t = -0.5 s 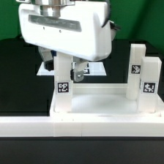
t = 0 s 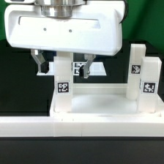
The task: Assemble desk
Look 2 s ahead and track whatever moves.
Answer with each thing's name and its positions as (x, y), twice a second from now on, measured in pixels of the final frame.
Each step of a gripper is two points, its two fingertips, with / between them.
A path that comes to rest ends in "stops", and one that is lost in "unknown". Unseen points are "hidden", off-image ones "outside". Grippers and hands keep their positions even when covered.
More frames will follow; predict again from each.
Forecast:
white desk leg: (63, 84) (63, 84) (61, 84) (60, 83) (59, 83)
white desk leg: (149, 85) (149, 85) (148, 85) (146, 85) (145, 85)
gripper: (48, 72)/(80, 76) (44, 74)/(79, 73) (53, 74)/(69, 74) (52, 72)/(67, 74) (51, 71)/(66, 74)

